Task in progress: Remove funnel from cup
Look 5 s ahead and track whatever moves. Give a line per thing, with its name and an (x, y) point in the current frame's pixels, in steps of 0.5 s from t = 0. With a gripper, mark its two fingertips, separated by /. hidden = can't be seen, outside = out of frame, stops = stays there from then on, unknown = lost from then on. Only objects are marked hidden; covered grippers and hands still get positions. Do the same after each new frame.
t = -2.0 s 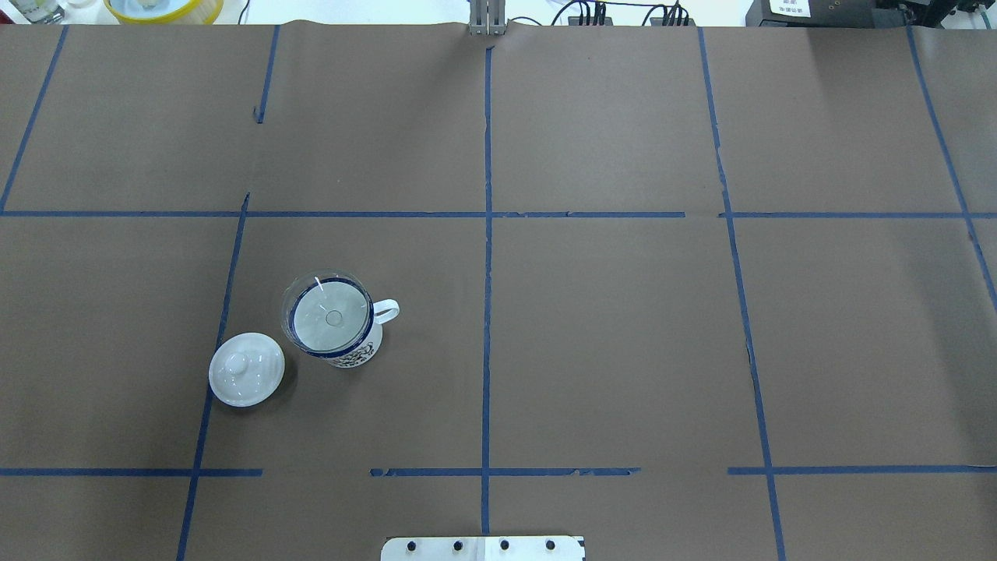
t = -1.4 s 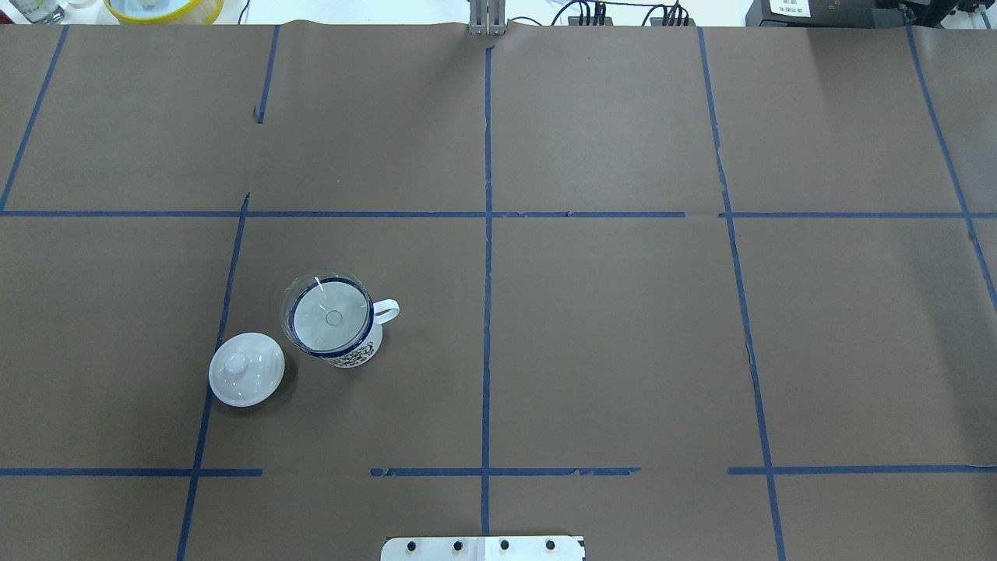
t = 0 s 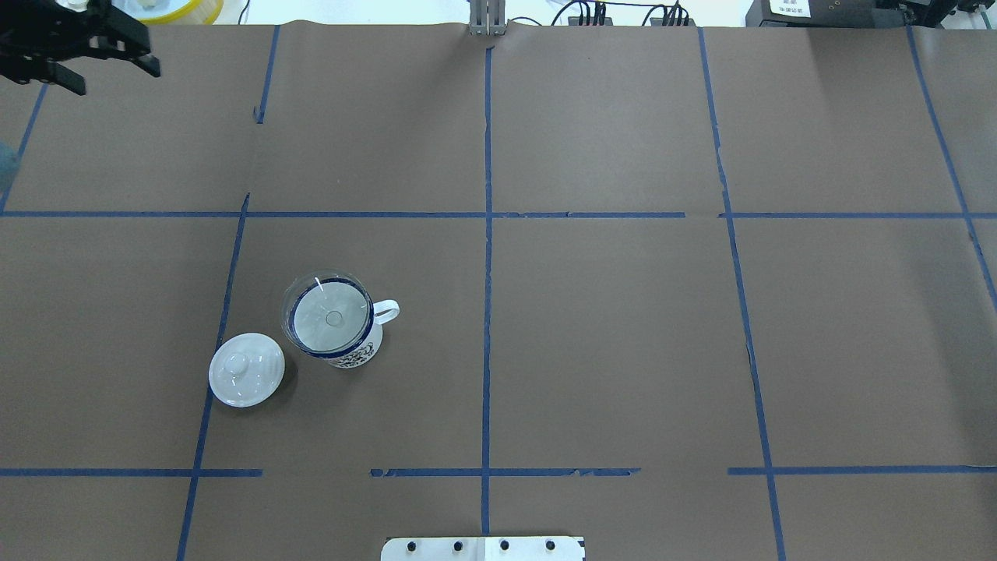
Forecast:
clear glass funnel: (327, 315) (327, 315) (327, 315) (327, 315) (319, 302) (285, 258) (233, 150) (244, 102) (264, 81) (277, 113) (285, 126)
robot's left gripper: (93, 90)/(163, 75) (289, 205)/(357, 187) (351, 310)/(416, 296) (355, 324)/(407, 314) (361, 304)/(366, 303) (333, 253)/(338, 252) (278, 124)/(282, 123) (268, 31)/(270, 28) (273, 45)/(274, 43) (287, 86)/(288, 84) (286, 101)/(295, 87)

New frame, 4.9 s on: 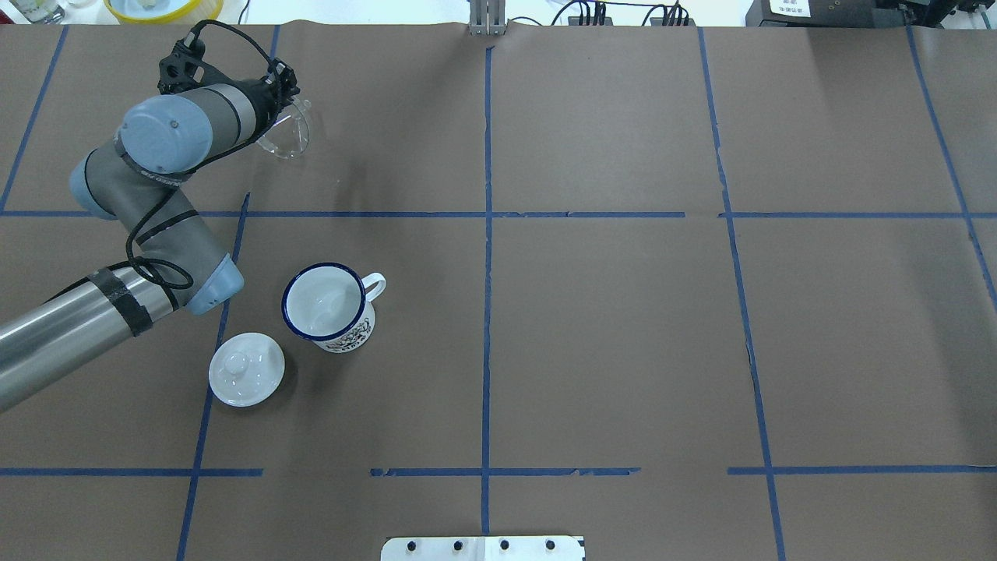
robot's left gripper: (287, 98)/(293, 89) (275, 102)/(302, 69) (196, 133)/(248, 103) (83, 240)/(155, 226) (149, 325)/(218, 317) (208, 324)/(271, 318) (194, 340)/(254, 337) (201, 360)/(260, 357) (208, 367)/(260, 364) (214, 373)/(264, 370) (217, 372)/(262, 369)

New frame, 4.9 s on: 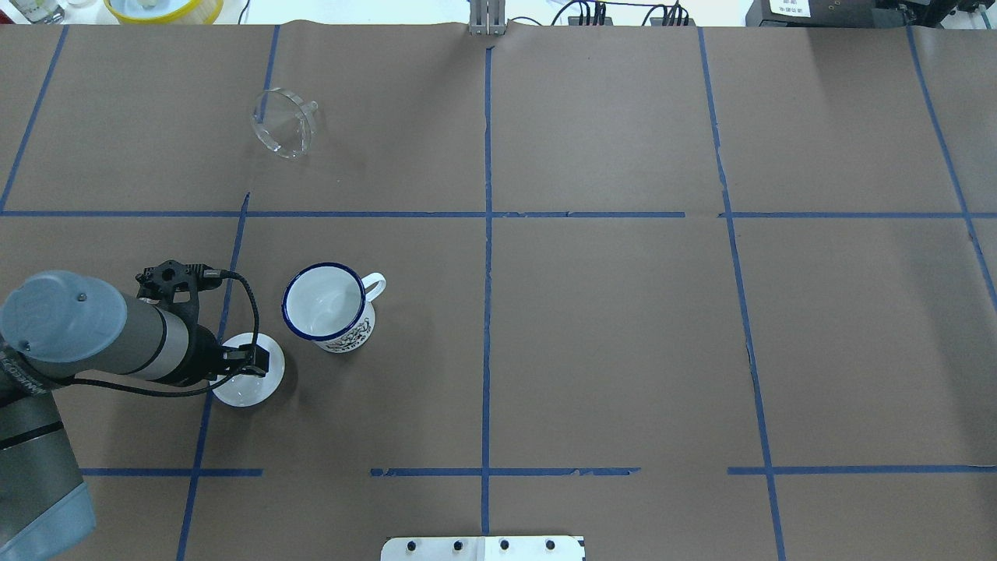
white round lid: (246, 369) (246, 369) (246, 369) (246, 369) (241, 370) (254, 351) (285, 315) (315, 281) (319, 285) (319, 291) (319, 294)
robot's left gripper: (218, 372)/(262, 370) (216, 370)/(261, 366) (216, 367)/(260, 364) (220, 368)/(258, 365) (226, 367)/(249, 366) (199, 350)/(226, 347) (257, 293)/(286, 289) (296, 278)/(323, 274) (301, 281)/(327, 278) (301, 289)/(327, 285) (302, 292)/(327, 288)

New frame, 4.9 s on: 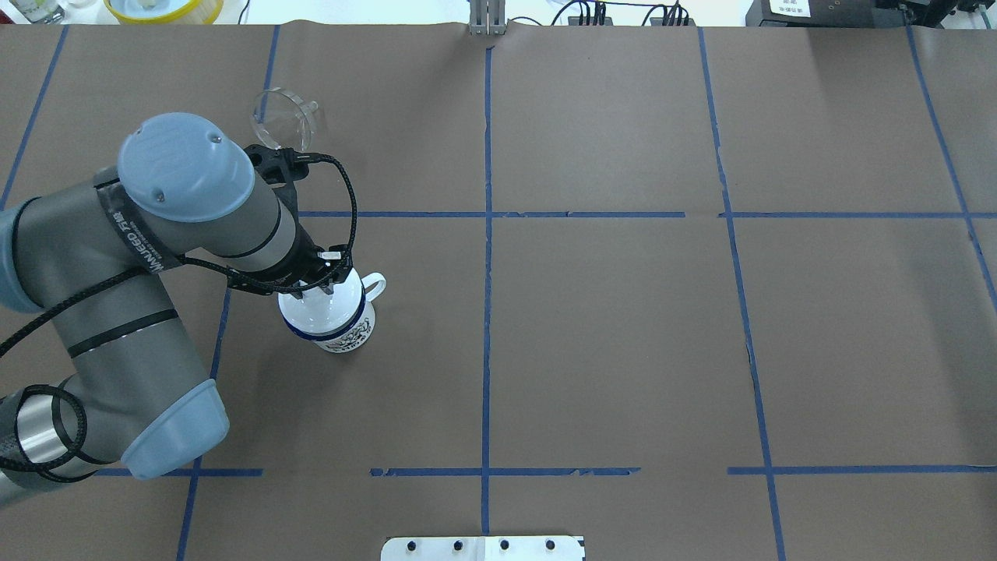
robot's left gripper: (302, 291)/(327, 287) (301, 293)/(327, 289) (303, 297)/(329, 294) (304, 300)/(331, 296) (279, 300)/(344, 291) (208, 233)/(280, 232) outside/(61, 157) outside outside outside outside

